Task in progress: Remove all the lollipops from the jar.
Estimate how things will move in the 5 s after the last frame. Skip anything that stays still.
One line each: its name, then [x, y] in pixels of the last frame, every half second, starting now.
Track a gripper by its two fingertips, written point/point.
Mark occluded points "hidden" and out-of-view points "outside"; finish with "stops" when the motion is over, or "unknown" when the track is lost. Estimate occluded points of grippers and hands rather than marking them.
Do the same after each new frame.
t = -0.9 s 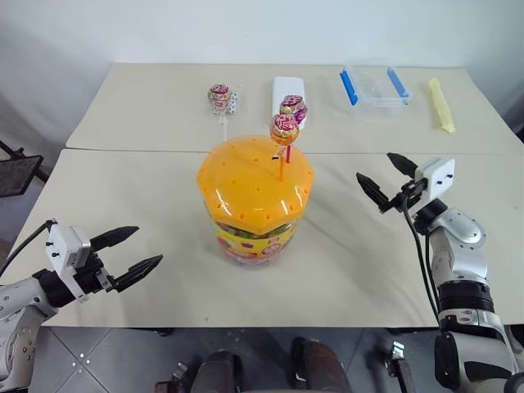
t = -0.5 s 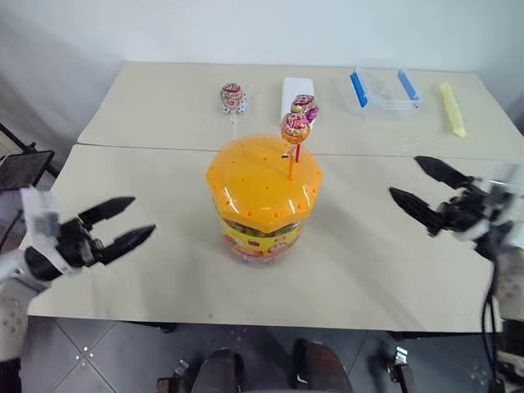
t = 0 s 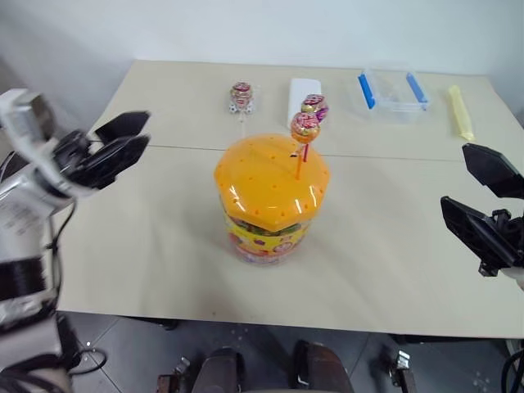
pink lollipop with white stick: [242, 106] [231, 109] [221, 49] [169, 107] [131, 209] [133, 227] [128, 229] hidden hidden hidden hidden
purple lollipop with red stick: [313, 120] [305, 122] [304, 121] [306, 121] [310, 120] [312, 120] [306, 120] [303, 120] [344, 80] [408, 186] [418, 233]
left gripper: [151, 113]/[150, 138] [243, 108]/[243, 131] [230, 51]/[233, 60] [171, 115]/[174, 118] [118, 217]/[134, 224] [131, 188]/[147, 214] [168, 150]/[178, 192] [181, 147]/[191, 191] [182, 151]/[190, 196] [194, 200]/[194, 254] [187, 200]/[189, 251]
right gripper: [463, 145]/[442, 197] [463, 155]/[440, 199] [453, 152]/[432, 202] [417, 160]/[407, 222] [379, 181]/[379, 243] [358, 145]/[351, 191] [320, 126]/[314, 167] [303, 134]/[297, 159] [323, 113]/[320, 121] [408, 205]/[406, 208] [388, 209]/[386, 222]

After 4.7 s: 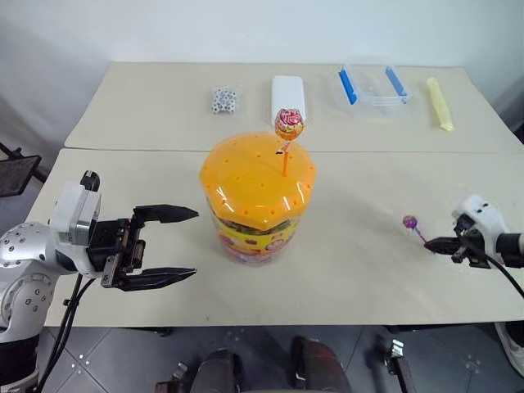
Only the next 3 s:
purple lollipop with red stick: [416, 228] [419, 237] [421, 243] stops
orange lollipop with orange stick: [288, 137] [298, 137] [316, 139] [367, 149] [417, 159] [435, 206] [431, 224]
left gripper: [199, 214]/[197, 270] [179, 191]/[183, 239] [166, 176]/[173, 218] [179, 190]/[183, 237] [193, 204]/[194, 257] [187, 202]/[193, 251] [166, 205]/[183, 242]
right gripper: [426, 242]/[423, 246] [363, 186]/[361, 207] [323, 144]/[320, 177] [369, 161]/[367, 180] [416, 178]/[413, 184] [436, 210]/[430, 222] [407, 203]/[393, 238]

